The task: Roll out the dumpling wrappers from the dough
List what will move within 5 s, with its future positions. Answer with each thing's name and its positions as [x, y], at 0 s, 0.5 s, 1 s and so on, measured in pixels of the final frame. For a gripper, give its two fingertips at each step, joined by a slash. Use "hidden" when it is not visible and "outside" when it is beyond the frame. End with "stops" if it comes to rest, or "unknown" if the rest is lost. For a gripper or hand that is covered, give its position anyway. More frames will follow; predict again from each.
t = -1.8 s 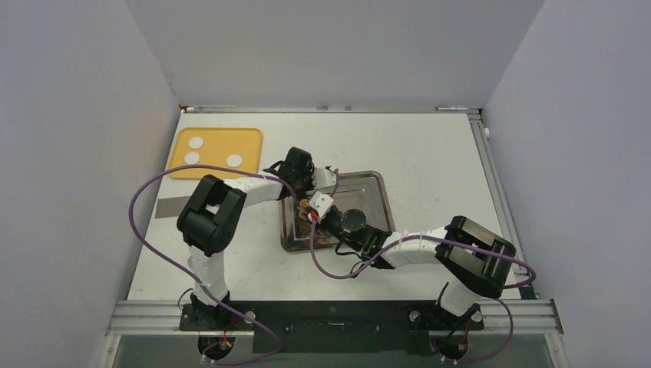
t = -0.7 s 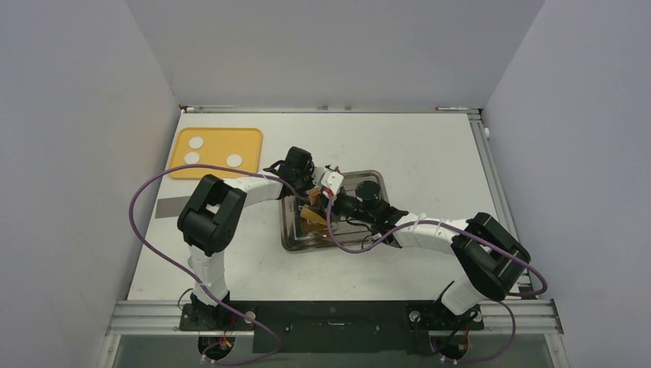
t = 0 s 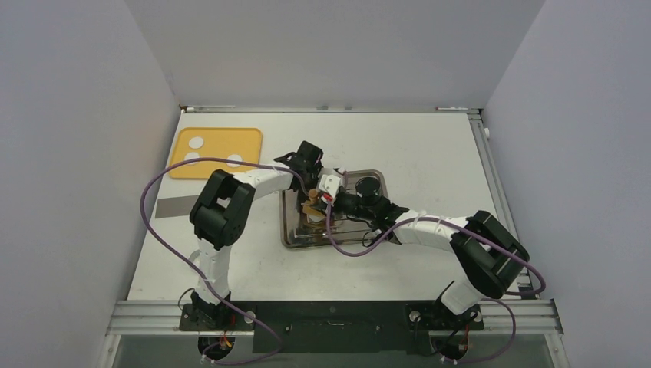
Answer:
wooden dough roller: [315, 206] [318, 197] [319, 191] [318, 194] stops
robot's left gripper: [302, 180]/[302, 183] [304, 179]/[305, 193] [290, 154]/[294, 170] [306, 168]/[307, 192] [321, 170]/[321, 189] [323, 179]/[323, 185] [323, 180]/[324, 186] [326, 184]/[327, 189] [323, 184]/[323, 189] [322, 179]/[324, 189] [324, 177]/[325, 189]
robot's right gripper: [310, 204]/[312, 199] [316, 201]/[318, 196] [317, 192]/[318, 187] [311, 191]/[313, 186] [311, 192]/[312, 187] [312, 192]/[314, 187] [312, 193]/[314, 189] [306, 205]/[311, 193] [308, 196]/[309, 192] stops

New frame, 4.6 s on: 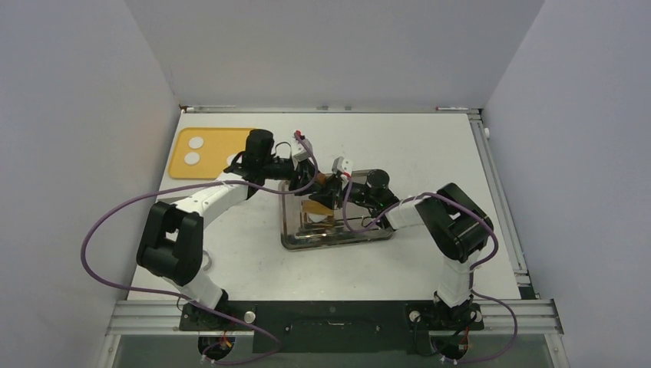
metal tray: [337, 209] [337, 209] [337, 209] [337, 210] [338, 211] [339, 211] [339, 211] [340, 213] [348, 220] [356, 228] [352, 221]
wooden dough roller: [318, 198] [317, 198] [317, 198] [318, 204] [319, 210] [319, 213] [317, 198] [318, 195] [326, 211] [330, 225] [327, 221]
white dough piece: [317, 212] [317, 212] [317, 212] hidden hidden hidden hidden [321, 216] [330, 224] hidden hidden
robot's left gripper: [324, 178]/[326, 188] [323, 181]/[323, 194] [327, 177]/[327, 184] [326, 178]/[327, 183] [324, 187]/[325, 192] [328, 199]/[328, 204] [325, 194]/[326, 198] [322, 170]/[323, 175] [325, 188]/[325, 193] [323, 204]/[324, 208] [321, 197]/[323, 201]
robot's right gripper: [308, 196]/[309, 192] [306, 196]/[308, 191] [305, 195]/[307, 191] [305, 195]/[306, 190] [306, 202]/[308, 197] [311, 215]/[313, 211] [309, 210]/[311, 206] [306, 185]/[308, 181] [314, 204]/[316, 199] [316, 219]/[318, 215] [311, 211]/[314, 207]

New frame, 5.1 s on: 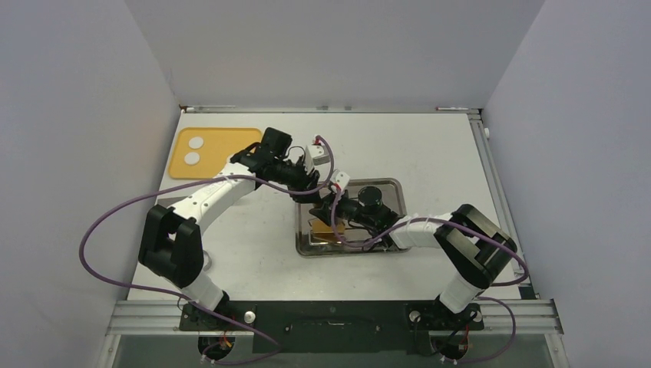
wooden dough roller: [325, 218] [319, 216] [322, 215] [329, 209] [327, 201] [325, 200] [326, 204] [326, 210] [327, 215] [327, 210] [330, 208]
white dough piece: hidden hidden hidden [327, 216] [327, 216] [327, 216] hidden hidden hidden hidden [340, 225]
robot's left gripper: [320, 195]/[321, 200] [318, 196]/[320, 201] [324, 200]/[325, 205] [326, 190]/[329, 201] [330, 180]/[331, 194] [340, 173]/[340, 179] [342, 179]/[342, 184] [337, 177]/[338, 183] [336, 195]/[336, 200] [331, 176]/[332, 181] [332, 179]/[333, 184]
robot's right gripper: [310, 210]/[313, 205] [303, 215]/[313, 201] [308, 214]/[319, 199] [315, 212]/[318, 208] [315, 196]/[317, 191] [312, 200]/[314, 195] [312, 202]/[314, 198] [315, 197]/[317, 193] [316, 214]/[318, 210] [311, 194]/[314, 190] [316, 196]/[319, 192]

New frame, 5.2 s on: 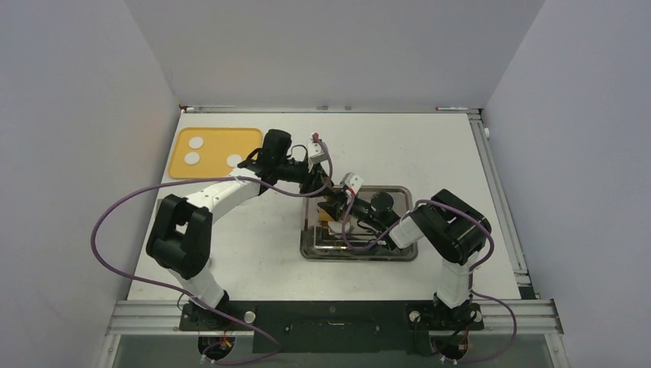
metal tray: [358, 223] [357, 224] [356, 226] [355, 228] [354, 234] [356, 240] [356, 240] [355, 239] [347, 231] stops
wooden dough roller: [332, 206] [333, 209] [334, 212] [334, 216] [332, 221] [333, 221] [326, 211] [326, 209] [318, 196] [319, 199] [322, 216]
white dough piece: [340, 225] [339, 226] [338, 228] [336, 230] [335, 235] [337, 239] [337, 239] [335, 238] [328, 229] [328, 229] hidden
robot's left gripper: [332, 188]/[333, 193] [331, 188]/[333, 193] [338, 199]/[339, 205] [345, 202]/[345, 208] [341, 202]/[341, 208] [334, 203]/[335, 208] [328, 193]/[329, 199] [329, 189]/[331, 195] [319, 176]/[322, 182] [324, 176]/[327, 181] [329, 206]/[330, 212]
robot's right gripper: [319, 204]/[322, 200] [316, 202]/[318, 197] [322, 213]/[324, 208] [325, 215]/[329, 210] [323, 214]/[326, 210] [319, 216]/[323, 211] [314, 208]/[317, 203] [315, 202]/[319, 197] [306, 190]/[309, 185] [309, 191]/[312, 185] [311, 221]/[314, 216]

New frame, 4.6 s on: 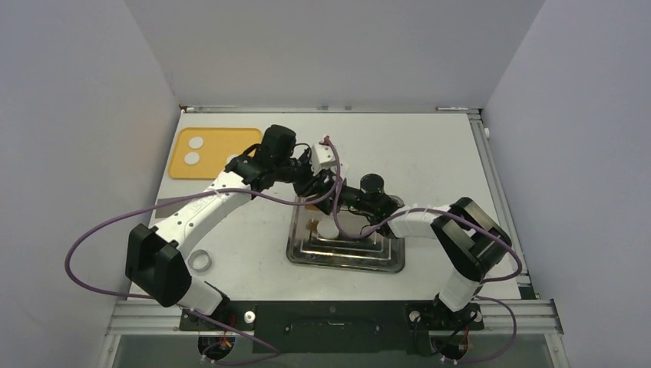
metal tray: [347, 231] [347, 231] [344, 224] [344, 224] [345, 227] [346, 232] [343, 240] [341, 248] stops
wooden dough roller: [319, 200] [322, 222] [320, 225] [323, 204] [325, 210] [326, 220] [324, 219] [321, 222] stops
white dough piece: [328, 229] hidden hidden [325, 221] [325, 224] [325, 229] [324, 237] [323, 246] stops
robot's left gripper: [325, 183]/[326, 189] [329, 206]/[330, 212] [328, 213]/[328, 219] [328, 183]/[329, 190] [328, 198]/[329, 204] [326, 202]/[327, 208] [328, 198]/[329, 204] [321, 210]/[321, 216] stops
robot's right gripper: [307, 199]/[310, 193] [312, 221]/[315, 216] [311, 227]/[313, 222] [311, 197]/[313, 191] [315, 211]/[318, 207] [313, 214]/[316, 209] [315, 211]/[318, 206] [309, 224]/[312, 219] [305, 221]/[317, 202] [314, 227]/[325, 209] [310, 222]/[317, 205]

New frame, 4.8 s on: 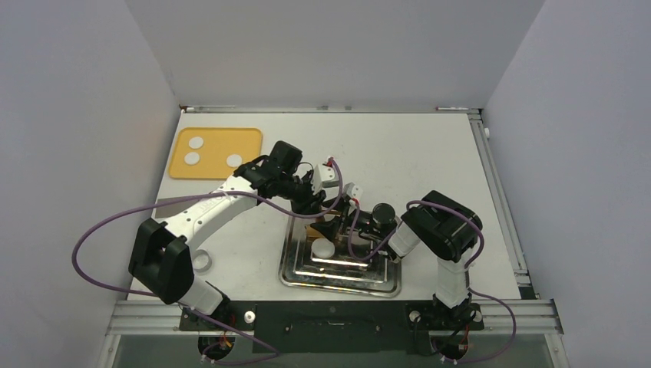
metal tray: [341, 250] [341, 250] [341, 250] [341, 250] [342, 241] [344, 217] [346, 214] stops
wooden dough roller: [324, 226] [324, 222] [335, 205] [364, 186] [381, 190] [374, 197] [347, 204] [331, 209] stops
white dough piece: [322, 248] [322, 248] [322, 248] [322, 248] [324, 240] [327, 220] stops
robot's left gripper: [321, 209]/[322, 215] [324, 207]/[325, 212] [305, 176]/[313, 200] [305, 191]/[307, 210] [307, 206]/[307, 210] [295, 195]/[295, 196] stops
robot's right gripper: [311, 224]/[319, 205] [309, 217]/[310, 213] [321, 198]/[323, 193] [359, 173]/[364, 169] [376, 180]/[381, 177] [365, 184]/[370, 182] [327, 191]/[331, 188] [327, 199]/[331, 196] [323, 201]/[327, 197] stops

